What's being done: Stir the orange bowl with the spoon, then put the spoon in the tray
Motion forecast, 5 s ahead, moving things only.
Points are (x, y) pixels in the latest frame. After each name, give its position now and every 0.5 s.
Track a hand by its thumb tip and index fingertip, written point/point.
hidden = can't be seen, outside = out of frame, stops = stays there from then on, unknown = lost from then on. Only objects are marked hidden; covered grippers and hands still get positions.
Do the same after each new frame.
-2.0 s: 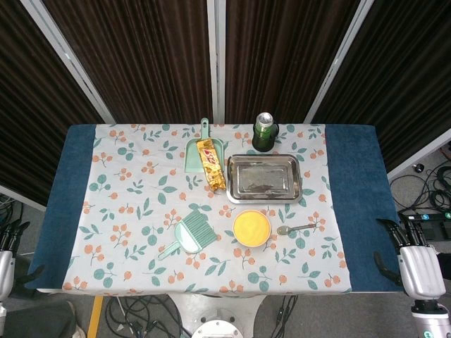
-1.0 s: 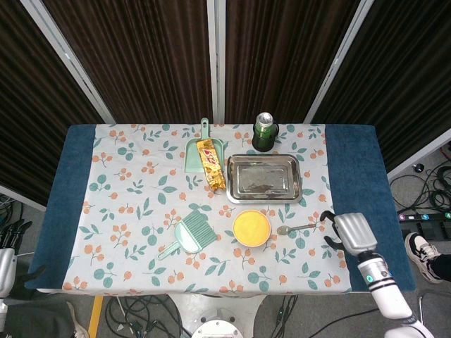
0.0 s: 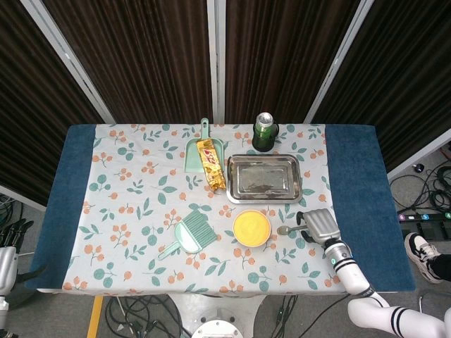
metal spoon: (295, 228) (295, 230) (297, 225) (272, 222) (255, 222) (253, 221) (253, 221) (254, 224) (258, 218) (255, 221) hidden
left robot hand: (46, 264)/(34, 220) (45, 265)/(32, 222) (43, 267)/(30, 223) (42, 268)/(29, 225) (40, 270)/(25, 227) (40, 272)/(24, 229) (38, 274)/(23, 229) (37, 276)/(23, 231) (37, 275)/(21, 232) stops
right robot hand: (302, 232)/(299, 225) (301, 231)/(299, 226) (304, 225)/(302, 220) (280, 221)/(277, 216) (264, 220)/(259, 215) (263, 221)/(257, 214) (262, 221)/(256, 214) (262, 222)/(257, 215) (264, 216)/(258, 211) (259, 218)/(253, 214) (255, 222)/(247, 218)

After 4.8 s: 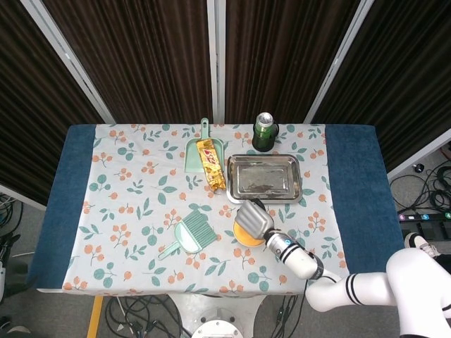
metal spoon: hidden (254, 223) hidden hidden hidden (258, 222) (255, 222) (253, 220) (255, 218) (252, 211) (254, 213)
right robot hand: (254, 223)/(245, 219) (256, 221)/(249, 215) (256, 219)/(249, 215) (254, 223)/(244, 218) (261, 221)/(254, 216) (264, 219)/(258, 214) (258, 219)/(251, 215) (256, 217)/(249, 215) (259, 218)/(252, 215) (255, 213)/(247, 211) (257, 213)/(249, 211)

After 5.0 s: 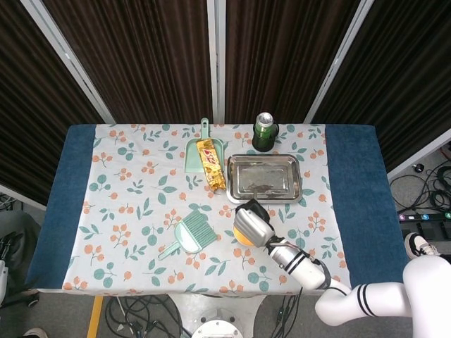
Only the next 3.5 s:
metal spoon: (254, 213) (262, 207) (253, 211) (255, 209) (271, 188) (268, 182) (267, 181) (266, 180)
left robot hand: (39, 277)/(23, 233) (39, 277)/(22, 234) (38, 278)/(21, 235) (40, 275)/(24, 232) (42, 273)/(28, 230) (41, 274)/(26, 231) (44, 270)/(30, 227) (46, 266)/(32, 223)
right robot hand: (257, 213)/(249, 211) (266, 210)/(259, 206) (256, 211)/(249, 208) (261, 206)/(252, 201) (277, 189)/(273, 183) (276, 186)/(274, 177) (313, 207)/(311, 181) (342, 224)/(340, 185)
human hand: outside outside outside outside (11, 297)/(18, 294) (10, 296)/(16, 302) (16, 291)/(26, 296) (21, 287)/(33, 291)

